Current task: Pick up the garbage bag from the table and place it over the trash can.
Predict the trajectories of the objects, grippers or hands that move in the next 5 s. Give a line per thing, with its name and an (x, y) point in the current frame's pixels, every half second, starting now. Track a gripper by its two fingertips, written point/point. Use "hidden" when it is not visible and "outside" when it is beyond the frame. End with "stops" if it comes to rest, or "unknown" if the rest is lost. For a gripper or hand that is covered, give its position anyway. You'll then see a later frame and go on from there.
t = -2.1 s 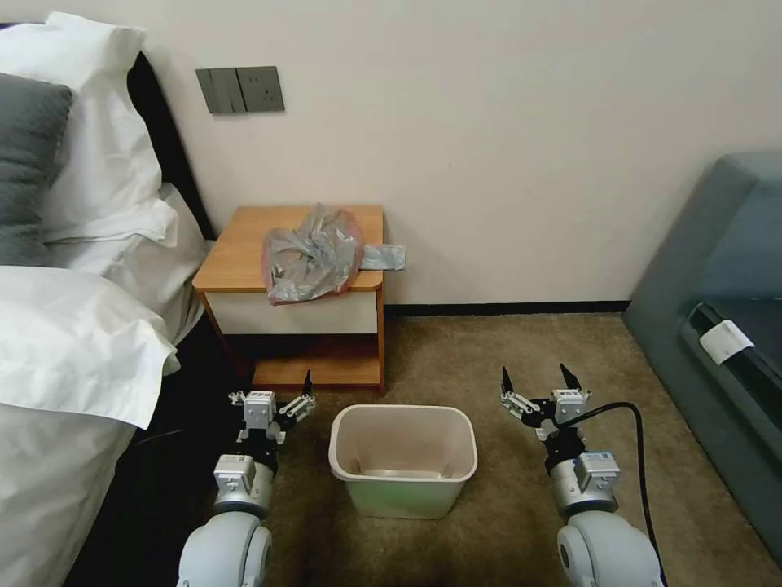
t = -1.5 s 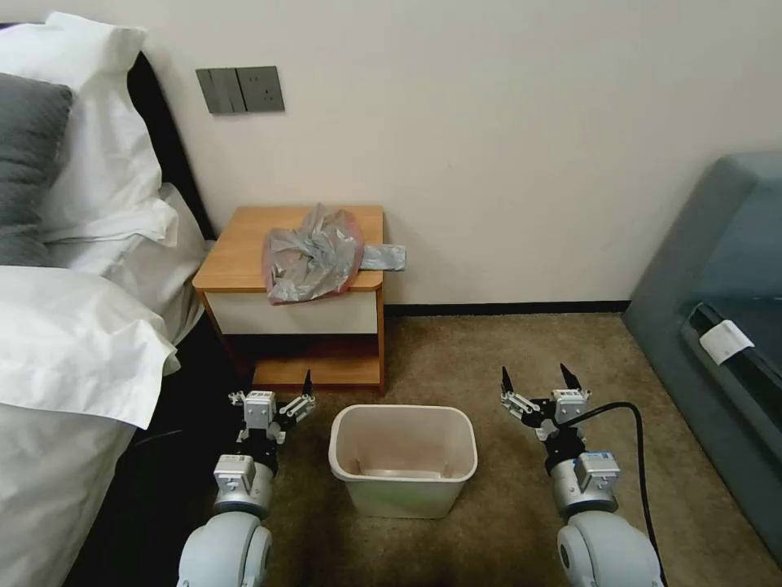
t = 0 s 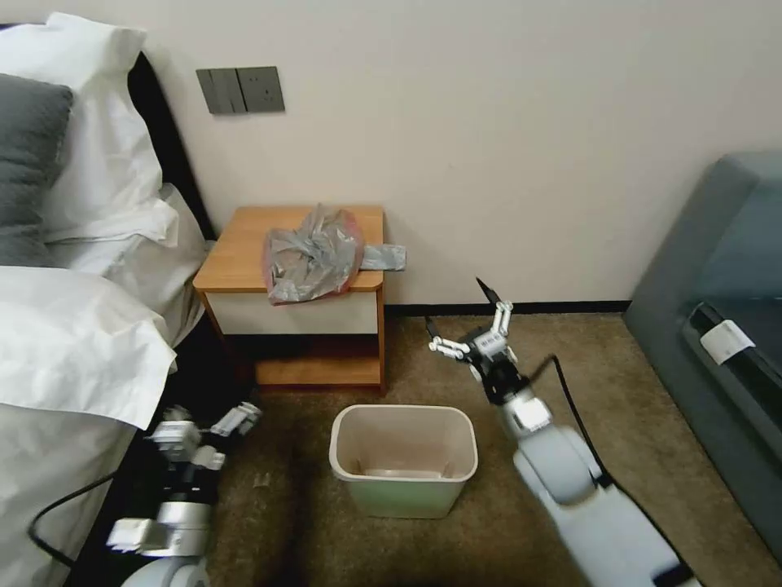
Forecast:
gray plastic garbage bag: (323, 256) (323, 256) (323, 256) (323, 256) (325, 256) (327, 277) (326, 324) (339, 405) (344, 439) stops
robot's left gripper: (200, 373)/(256, 370) (203, 376)/(257, 370) (201, 378)/(256, 371) (205, 382)/(259, 373) (202, 383)/(256, 374) (170, 383)/(226, 369) (147, 371)/(202, 352) (166, 378)/(220, 360) (171, 380)/(224, 363) (180, 383)/(233, 369) (184, 382)/(236, 368)
robot's right gripper: (476, 279)/(424, 309) (416, 238)/(394, 280) (405, 240)/(395, 281) (395, 244)/(390, 269) (393, 258)/(392, 260) (397, 259)/(397, 260) (403, 319)/(403, 319) (418, 394)/(418, 394) (423, 424)/(423, 425) (438, 405)/(429, 432) (471, 389)/(455, 443)

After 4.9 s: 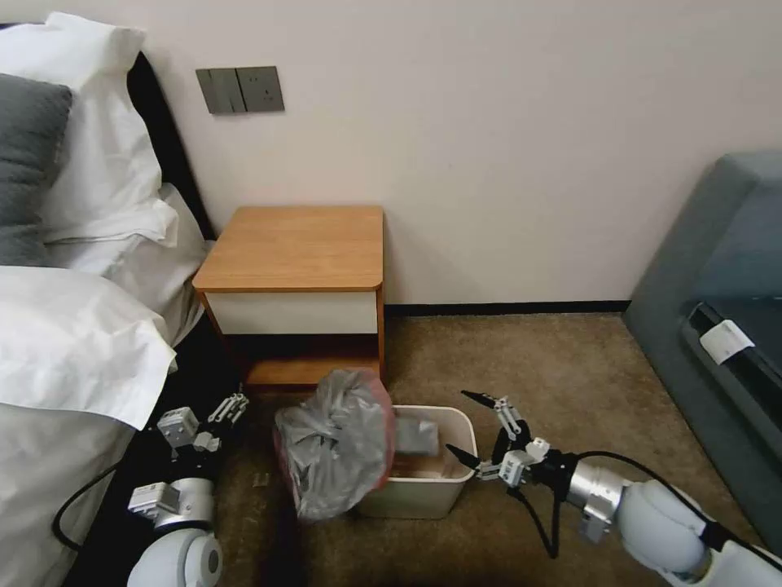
gray plastic garbage bag: (343, 443) (357, 446) (359, 447) (362, 447) (363, 446) (364, 446) (362, 448) (362, 453) (360, 456) (350, 441) (334, 417)
pale green trash can: (403, 460) (403, 460) (403, 460) (403, 460) (403, 460) (403, 460) (402, 461) (399, 463) (397, 461) (389, 437) (375, 409)
robot's left gripper: (183, 382)/(236, 368) (195, 385)/(246, 371) (318, 375)/(353, 373) (336, 410)/(367, 404) (326, 420)/(358, 410) (322, 432)/(355, 423) (319, 436)/(351, 427) (326, 444)/(349, 438) (336, 442)/(340, 441) (321, 418)/(326, 417) (295, 391)/(300, 391)
robot's right gripper: (464, 394)/(449, 445) (482, 364)/(460, 417) (481, 348)/(451, 396) (479, 351)/(447, 398) (480, 354)/(448, 401) (481, 356)/(448, 403) (482, 357)/(449, 403) (483, 357)/(449, 403) (484, 355)/(450, 401) (487, 327)/(440, 367) (449, 351)/(403, 375)

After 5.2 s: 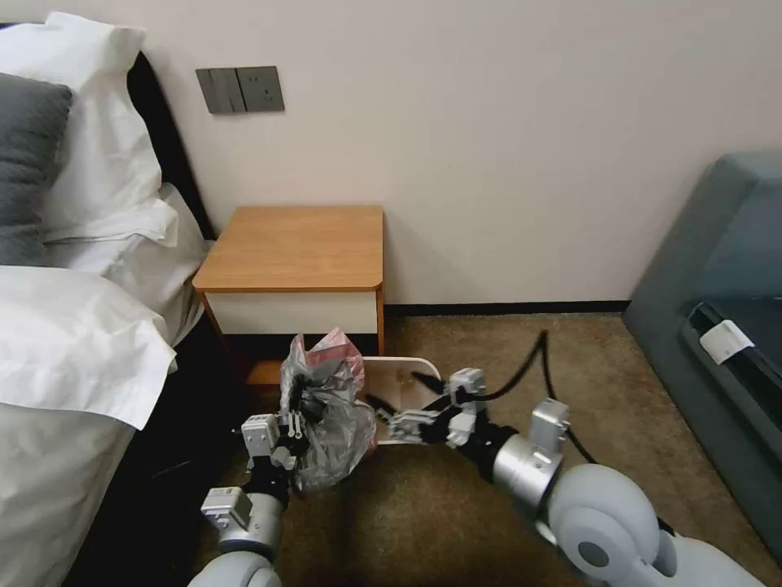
gray plastic garbage bag: (328, 408) (331, 412) (338, 416) (339, 416) (338, 417) (340, 414) (349, 395) (360, 388) (370, 385) (374, 378) (357, 377)
pale green trash can: (368, 400) (374, 404) (380, 408) (380, 408) (377, 409) (371, 410) (364, 404) (362, 390) (368, 384) (373, 378) (353, 378)
robot's left gripper: (294, 386)/(299, 385) (302, 389)/(306, 388) (306, 392)/(311, 391) (305, 392)/(310, 391) (304, 393)/(308, 392) (300, 397)/(305, 397) (295, 396)/(300, 395) (289, 383)/(293, 382) (293, 375)/(297, 373) (308, 377)/(312, 373) (321, 377)/(325, 373)
robot's right gripper: (411, 378)/(366, 399) (382, 389)/(338, 404) (376, 383)/(338, 395) (363, 384)/(348, 389) (358, 385)/(358, 385) (388, 360)/(388, 360) (430, 343)/(430, 343) (451, 364)/(451, 365) (452, 380)/(452, 380) (448, 367)/(448, 367) (449, 370)/(449, 370)

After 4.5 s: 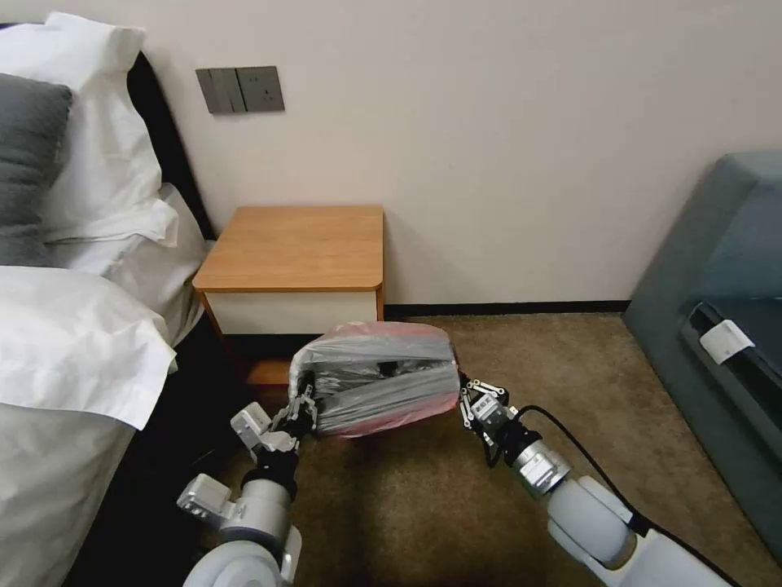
gray plastic garbage bag: (374, 378) (357, 377) (339, 376) (329, 374) (326, 368) (325, 361) (323, 360) (324, 361) (326, 359) (333, 352) (332, 353)
pale green trash can: (373, 378) (353, 378) (334, 378) (323, 377) (319, 372) (316, 367) (315, 367) (315, 366) (318, 362) (327, 354) (327, 355)
robot's left gripper: (308, 377)/(312, 373) (321, 377)/(325, 373) (265, 383)/(268, 381) (256, 385)/(260, 383) (252, 374)/(255, 372) (251, 371)/(254, 370) (247, 372)/(250, 370) (247, 369)/(249, 367) (245, 365)/(248, 362) (263, 364)/(265, 362) (255, 369)/(257, 366)
robot's right gripper: (448, 367)/(448, 367) (449, 370)/(449, 370) (459, 355)/(442, 373) (473, 331)/(429, 366) (451, 371)/(411, 357) (419, 363)/(393, 343) (405, 345)/(395, 338) (400, 344)/(400, 344) (406, 358)/(406, 358) (419, 343)/(418, 343) (446, 338)/(434, 341)

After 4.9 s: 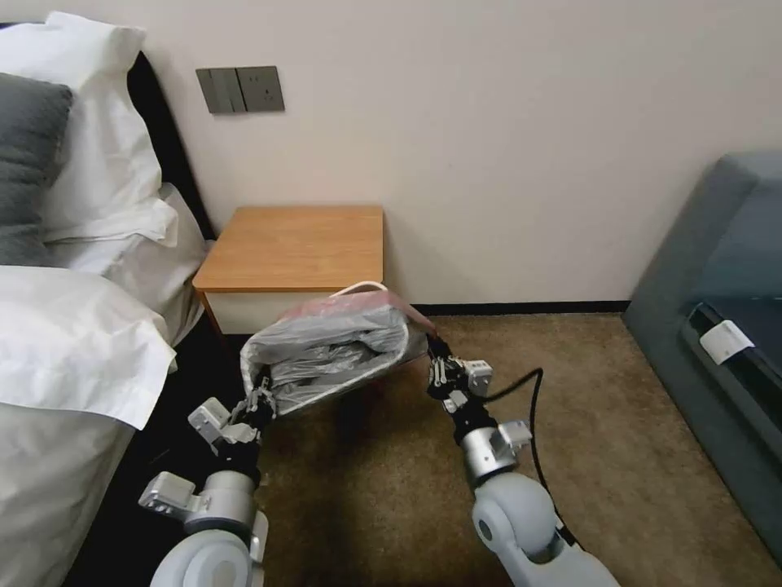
gray plastic garbage bag: (332, 351) (331, 360) (330, 370) (340, 374) (347, 371) (334, 346) (322, 346) (330, 360) (333, 375) (336, 395) (343, 406)
pale green trash can: (328, 353) (327, 363) (326, 372) (336, 376) (345, 374) (333, 351) (321, 350) (329, 363) (333, 379) (337, 398) (345, 410)
robot's left gripper: (260, 368)/(263, 365) (251, 370)/(254, 368) (252, 373)/(256, 372) (265, 375)/(269, 374) (279, 371)/(282, 370) (259, 351)/(261, 349) (248, 354)/(251, 352) (265, 378)/(267, 376) (266, 382)/(269, 380) (274, 393)/(277, 392) (283, 399)/(286, 398)
robot's right gripper: (439, 336)/(431, 337) (466, 331)/(428, 346) (464, 325)/(416, 359) (455, 305)/(413, 345) (464, 291)/(424, 330) (468, 303)/(427, 338) (499, 319)/(449, 325) (448, 356)/(424, 332) (440, 348)/(414, 327) (400, 347)/(353, 374) (365, 390)/(359, 412)

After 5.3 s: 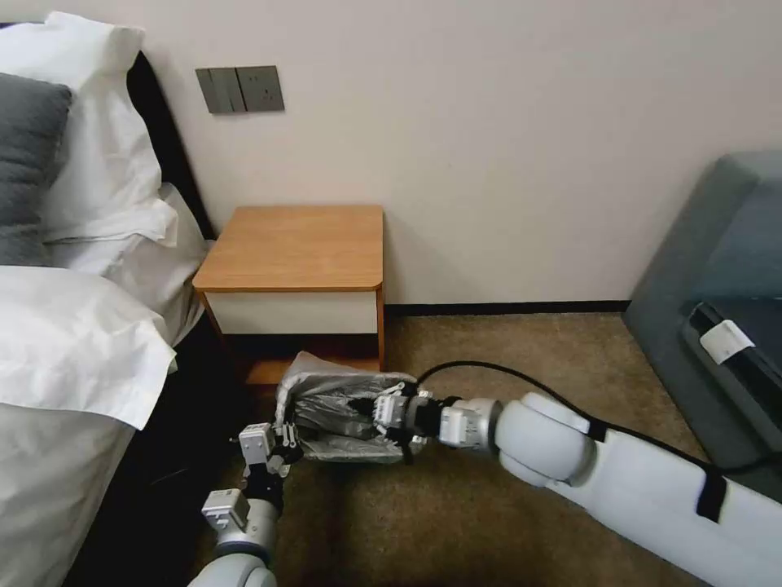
gray plastic garbage bag: (348, 411) (351, 407) (366, 407) (373, 417) (374, 434) (376, 451) (376, 446) stops
pale green trash can: (351, 417) (352, 413) (369, 416) (377, 426) (377, 441) (378, 456) stops
robot's left gripper: (288, 399)/(292, 399) (287, 396)/(291, 396) (309, 395)/(313, 394) (293, 402)/(297, 402) (300, 421)/(303, 419) (315, 447)/(319, 446) (315, 444)/(329, 440) (292, 441)/(330, 429) (298, 431)/(341, 420) (255, 391)/(308, 386) (254, 386)/(305, 386)
robot's right gripper: (352, 401)/(352, 403) (337, 408)/(337, 408) (339, 411)/(339, 411) (327, 414)/(327, 415) (374, 367)/(371, 374) (423, 338)/(393, 365) (424, 347)/(383, 383) (427, 354)/(383, 385) (425, 349)/(381, 380) (474, 348)/(421, 366) (500, 367)/(444, 376)

